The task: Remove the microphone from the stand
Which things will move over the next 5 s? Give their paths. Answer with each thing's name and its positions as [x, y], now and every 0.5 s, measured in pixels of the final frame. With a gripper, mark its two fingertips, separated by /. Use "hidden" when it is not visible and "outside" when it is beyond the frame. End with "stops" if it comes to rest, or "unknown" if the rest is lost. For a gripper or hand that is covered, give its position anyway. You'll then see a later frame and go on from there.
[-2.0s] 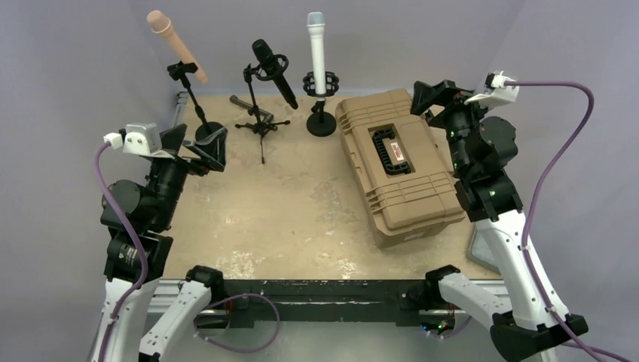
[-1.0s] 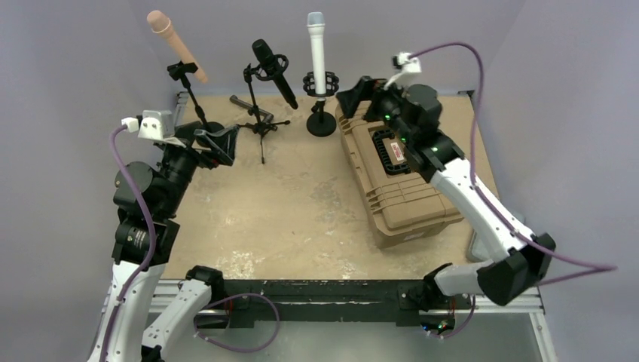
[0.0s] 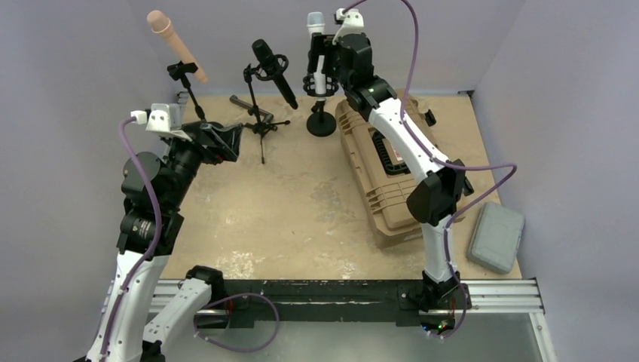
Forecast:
white microphone: [318, 53] [318, 53] [315, 51] [317, 53] [318, 56] [325, 33] [341, 40] [321, 99] [291, 162] [295, 198] [300, 203]
robot's left gripper: [207, 120]/[241, 123] [209, 121]/[243, 123] [210, 120]/[243, 123] [211, 120]/[244, 123] [212, 120]/[245, 123] [213, 121]/[246, 123] [214, 121]/[246, 123] [217, 121]/[248, 123] [204, 122]/[237, 122] [187, 127]/[221, 122] [189, 127]/[222, 122]
robot's right gripper: [309, 53]/[337, 52] [307, 55]/[327, 53] [313, 48]/[317, 47] [306, 47]/[324, 44] [305, 58]/[317, 56] [309, 39]/[319, 37] [332, 13]/[344, 12] [305, 101]/[314, 98] [275, 181]/[282, 174] [291, 204]/[297, 197] [296, 206]/[302, 199]

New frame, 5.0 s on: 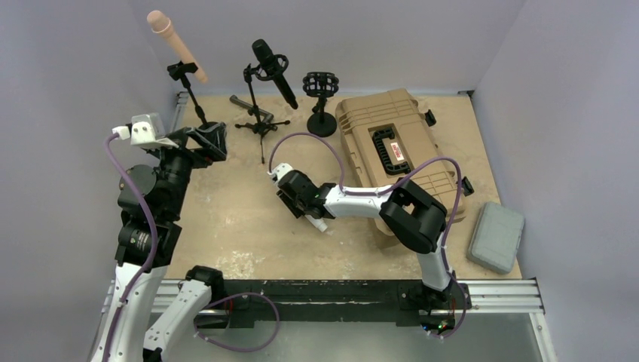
robot's left gripper: [189, 127]/[222, 122] [190, 127]/[223, 122] [191, 127]/[224, 122] [192, 127]/[225, 123] [193, 127]/[226, 123] [193, 127]/[226, 123] [199, 126]/[232, 123] [217, 123]/[248, 123] [259, 116]/[285, 120] [275, 121]/[299, 122] [268, 120]/[293, 123]
robot's right gripper: [295, 206]/[302, 200] [295, 206]/[302, 200] [294, 207]/[302, 200] [291, 210]/[304, 198] [278, 198]/[300, 180] [279, 132]/[306, 120] [329, 46]/[354, 42] [328, 71]/[343, 71] [328, 56]/[341, 54] [324, 76]/[340, 73] [309, 78]/[330, 73]

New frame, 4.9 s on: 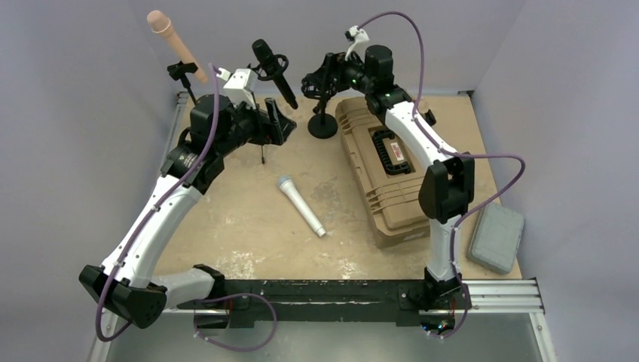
robot's right gripper: [308, 78]/[329, 73] [317, 85]/[340, 81] [315, 90]/[332, 91] [297, 96]/[316, 99] [312, 87]/[330, 87] [326, 76]/[328, 76] [324, 78]/[325, 78] [322, 81]/[323, 81] [322, 81]/[323, 81] [325, 97]/[326, 96] [329, 82]/[338, 81]

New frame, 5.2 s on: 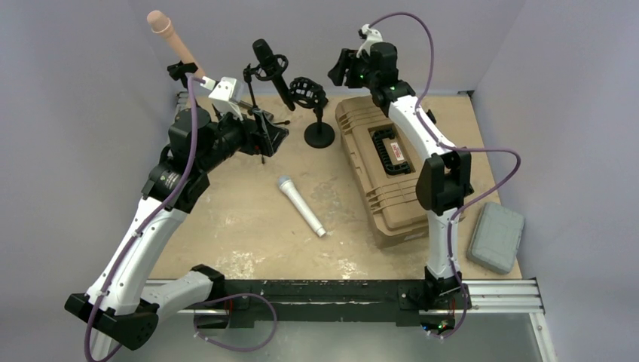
robot's left gripper: [260, 123]/[286, 130] [261, 123]/[287, 130] [262, 123]/[288, 130] [263, 124]/[288, 130] [263, 124]/[288, 130] [260, 123]/[286, 129] [199, 119]/[232, 116] [199, 120]/[232, 116] [207, 119]/[239, 115] [217, 116]/[249, 112] [237, 71]/[263, 64]
robot's right gripper: [328, 75]/[343, 74] [315, 83]/[326, 81] [318, 83]/[327, 80] [317, 84]/[327, 79] [321, 94]/[330, 87] [318, 93]/[336, 82] [312, 75]/[337, 67] [276, 86]/[300, 73] [265, 46]/[293, 32] [263, 58]/[290, 47] [314, 92]/[343, 81]

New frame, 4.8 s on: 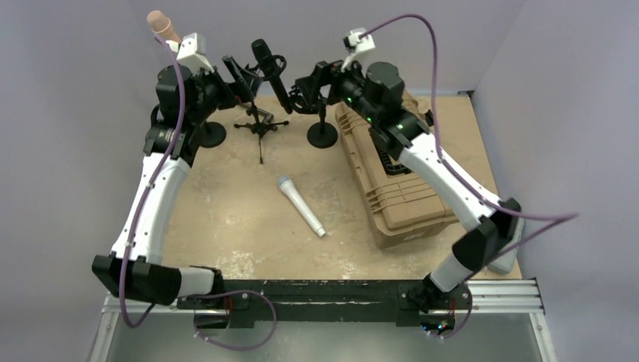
black microphone: [273, 75] [273, 75] [273, 75] [273, 75] [257, 44] [235, 28] [226, 88] [258, 202] [283, 223] stops
robot's left gripper: [231, 85]/[259, 78] [243, 49]/[266, 42] [251, 54]/[269, 49] [261, 58]/[272, 55] [254, 41]/[267, 39] outside [189, 64]/[204, 57] [238, 190]/[247, 179] [263, 212]/[270, 201] [270, 213]/[277, 203] [267, 217]/[281, 194]
robot's right gripper: [297, 80]/[325, 70] [329, 110]/[356, 98] [337, 119]/[365, 108] [339, 122]/[367, 111] [340, 122]/[369, 110] [340, 122]/[368, 111] [332, 130]/[359, 118] [327, 133]/[352, 121] [326, 137]/[350, 126] stops

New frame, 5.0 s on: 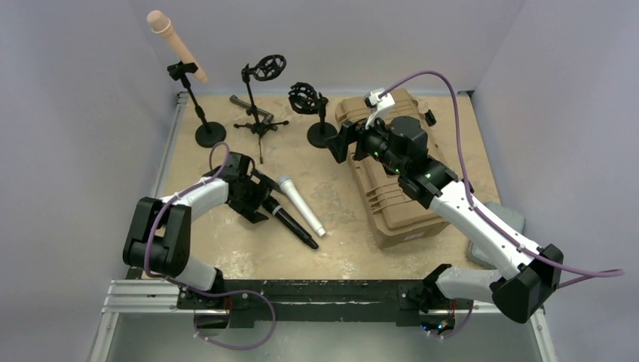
robot's left gripper: [267, 217]/[281, 194] [240, 197]/[258, 174] [230, 131]/[240, 113] [244, 114]/[248, 102] [249, 115]/[253, 108] [250, 118]/[254, 114] [250, 117]/[253, 112] [250, 114]/[252, 111] [250, 114]/[251, 111] stops

